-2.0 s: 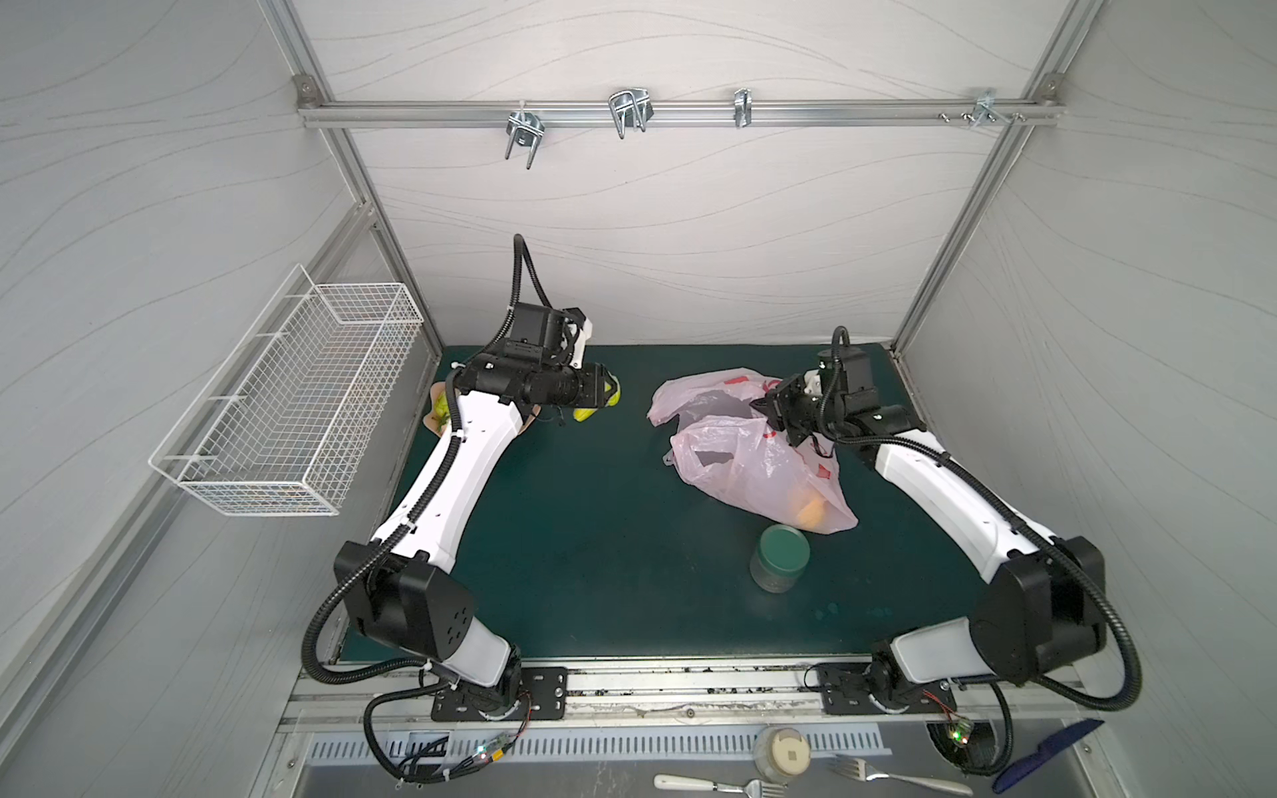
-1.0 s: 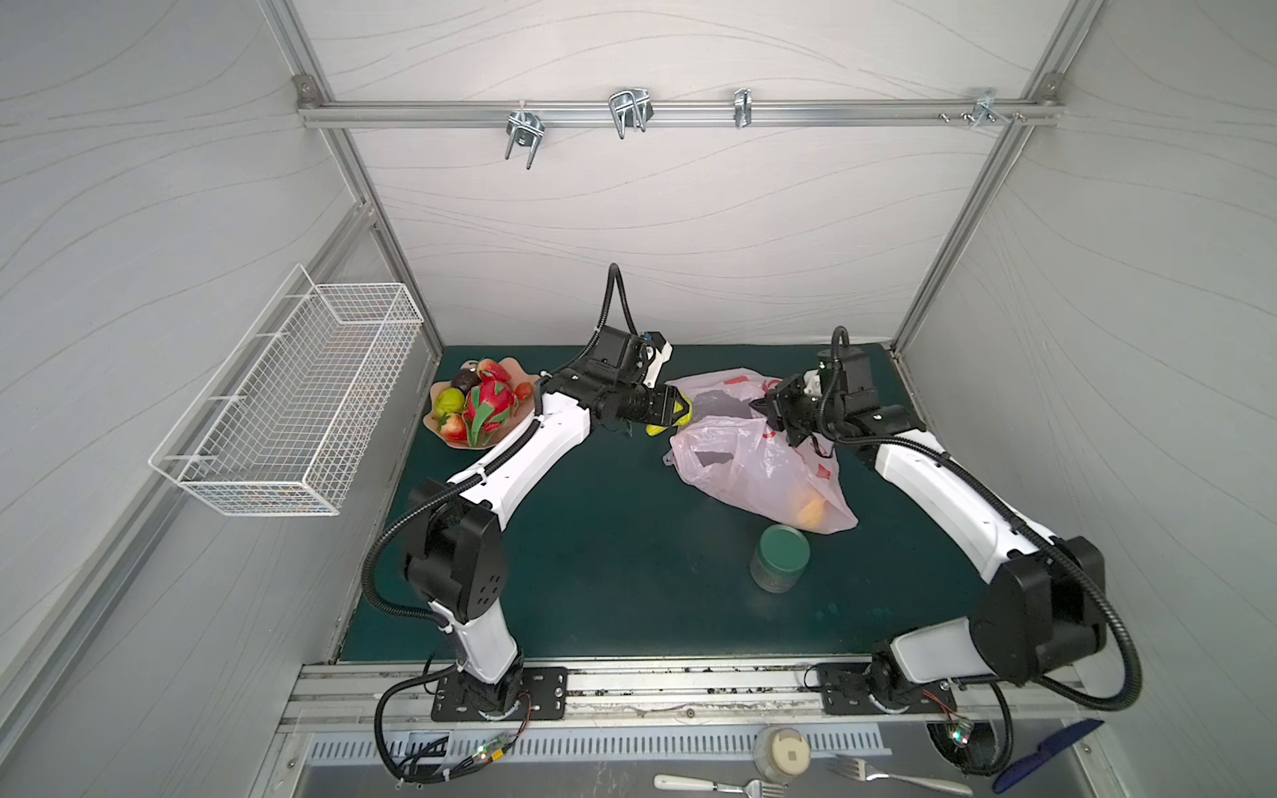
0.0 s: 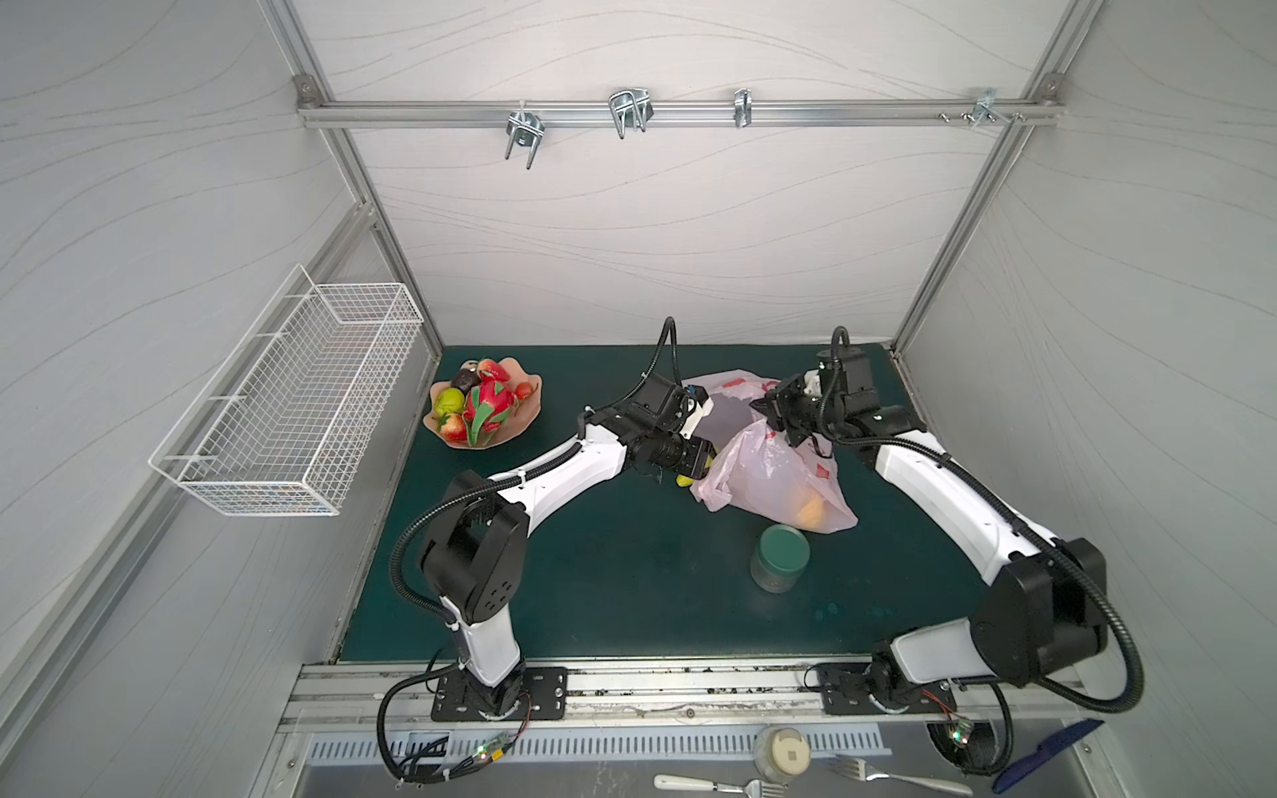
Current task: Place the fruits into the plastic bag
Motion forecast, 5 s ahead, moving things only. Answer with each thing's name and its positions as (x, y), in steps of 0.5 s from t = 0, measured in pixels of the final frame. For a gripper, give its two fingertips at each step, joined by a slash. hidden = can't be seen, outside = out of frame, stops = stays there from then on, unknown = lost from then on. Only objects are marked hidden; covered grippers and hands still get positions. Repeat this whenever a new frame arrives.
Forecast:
yellow banana: (696, 469) (704, 479) hidden hidden hidden hidden (746, 481) stops
robot's left gripper: (699, 460)/(718, 466) (711, 471)/(731, 479) (729, 471)/(748, 479) (752, 479)/(771, 485) (761, 485)/(791, 485) (736, 478)/(773, 480) (676, 461)/(715, 470) (619, 440)/(659, 447) (547, 409)/(588, 415) (488, 390)/(530, 391) (490, 398)/(529, 393)

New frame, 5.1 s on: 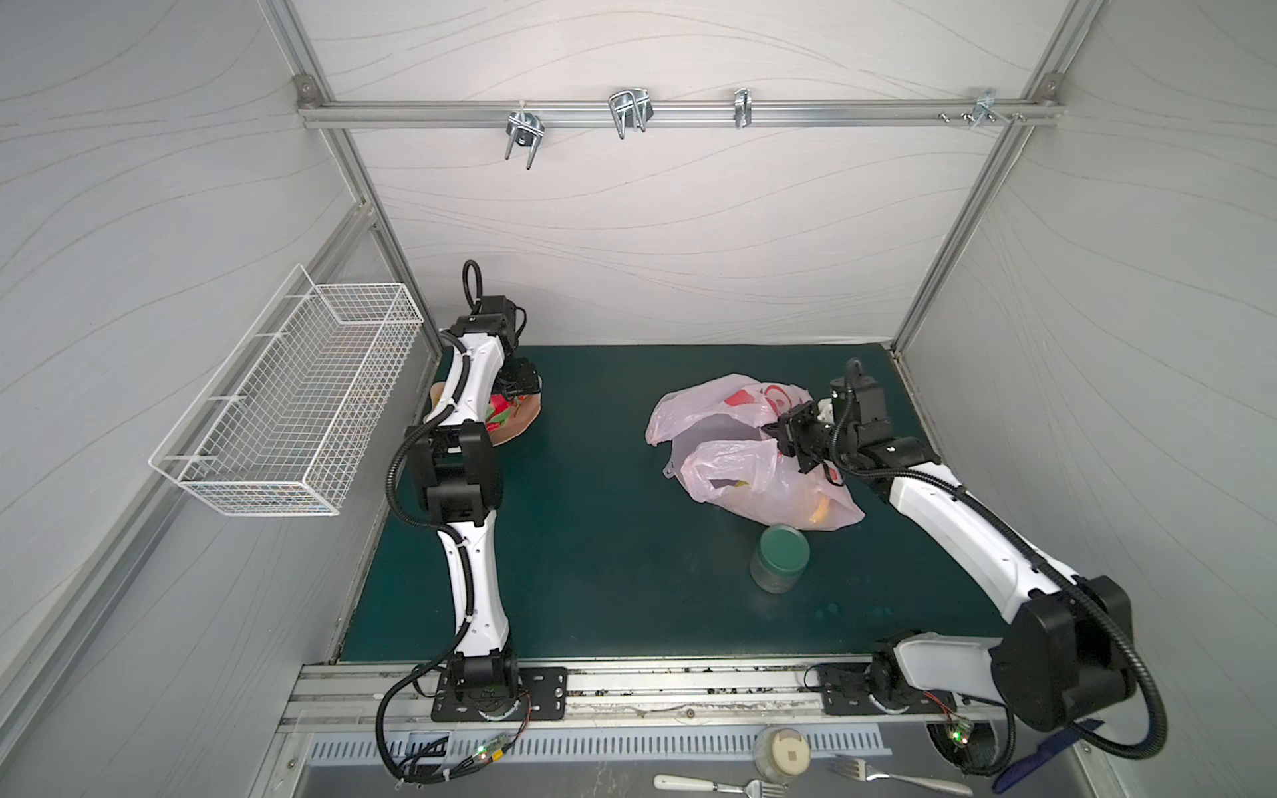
robot's left gripper: (489, 400)/(527, 394) (470, 394)/(510, 389) (467, 404)/(507, 395) (464, 400)/(507, 389) (464, 395)/(506, 384) (457, 395)/(499, 385) (457, 390)/(500, 383) (462, 382)/(505, 377) (457, 387)/(500, 384) (462, 395)/(505, 391) (466, 399)/(508, 394)

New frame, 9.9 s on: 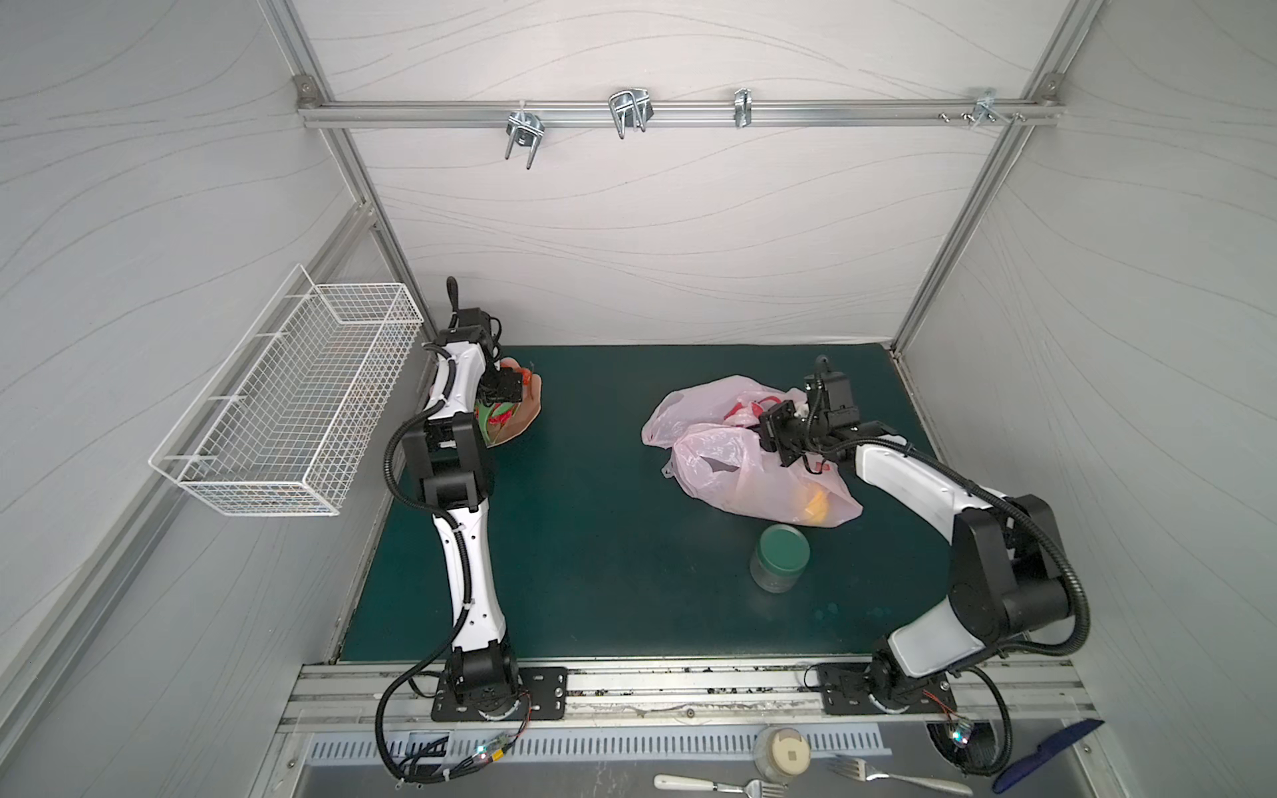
red dragon fruit with green leaves: (497, 397) (500, 387) (504, 377) (551, 377) (633, 412) (668, 443) (687, 439) (702, 461) (720, 455) (738, 443) (752, 460)
pink plastic bag: (748, 451) (748, 451) (748, 451) (748, 451) (751, 451) (757, 452) (761, 453) (767, 454) (768, 458) stops
robot's left gripper: (477, 402)/(516, 400) (475, 401)/(516, 397) (487, 381)/(526, 372) (530, 371)/(567, 361) (615, 412)/(647, 407) (654, 443)/(685, 446) (669, 437)/(699, 443) (688, 461)/(717, 470) (707, 469)/(736, 476) (724, 443)/(754, 445) (751, 453)/(782, 449)

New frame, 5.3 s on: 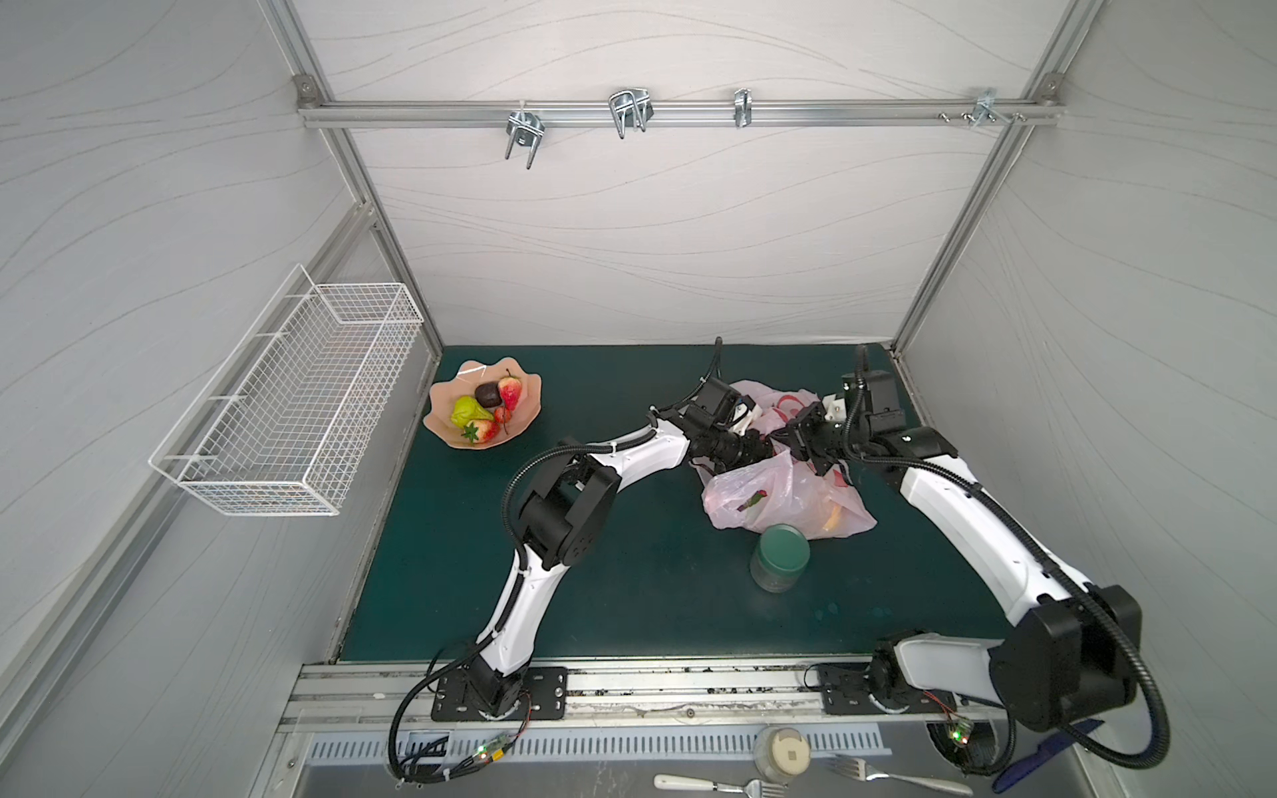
robot's left gripper: (761, 474)/(792, 466) (763, 474)/(796, 459) (769, 479)/(805, 463) (774, 481)/(815, 464) (774, 478)/(813, 459) (740, 470)/(782, 455) (679, 467)/(726, 464) (565, 435)/(614, 428) (515, 423)/(557, 418) (492, 402)/(527, 398) (500, 392)/(533, 387)

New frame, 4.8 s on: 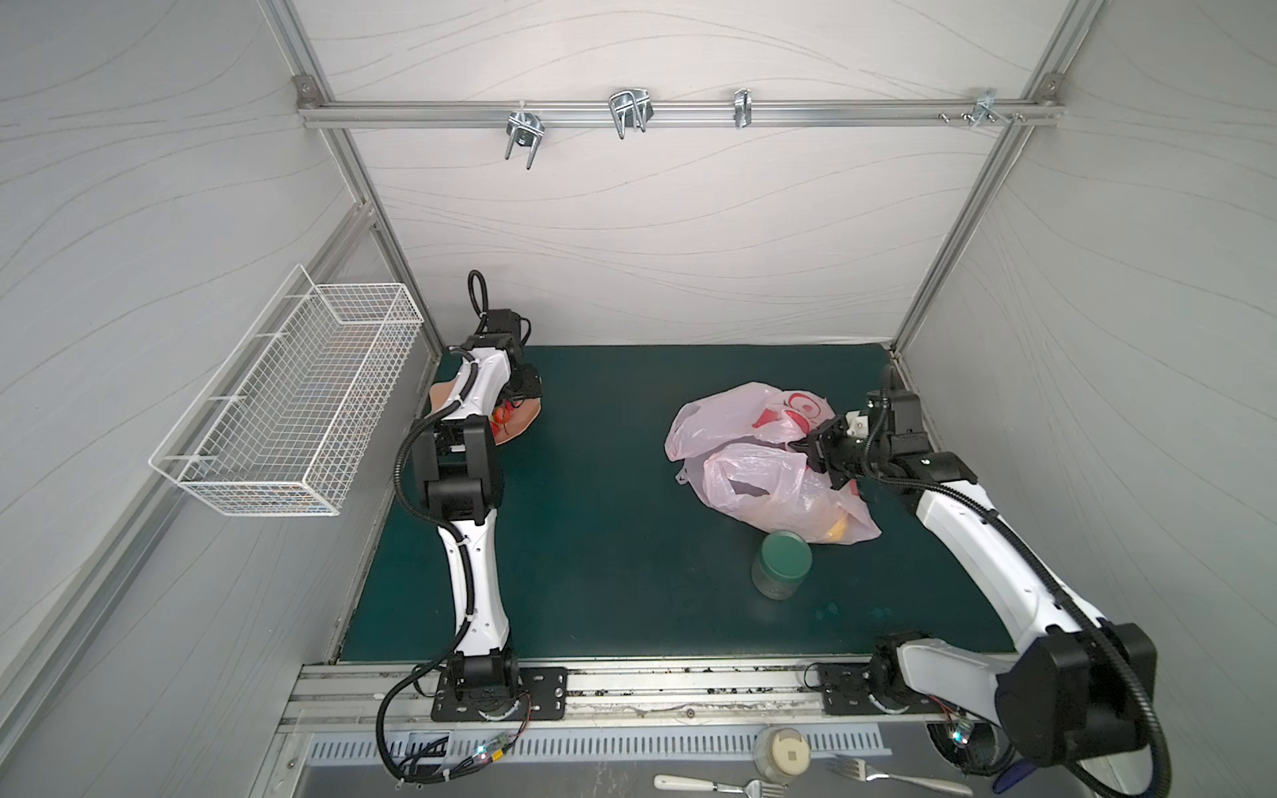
red and peach-coloured fruit: (509, 393) (509, 393) (509, 393) (511, 397) (512, 398) (511, 398) (511, 384) (551, 394) (620, 442) (669, 481) (700, 469)
robot's left gripper: (498, 399)/(531, 393) (498, 384)/(528, 380) (495, 387)/(523, 382) (495, 389)/(520, 383) (497, 395)/(521, 389) (498, 396)/(518, 391) (493, 363)/(512, 358) (530, 385)/(549, 380) (618, 425)/(634, 424) (672, 474)/(686, 476) (705, 463)/(719, 465)

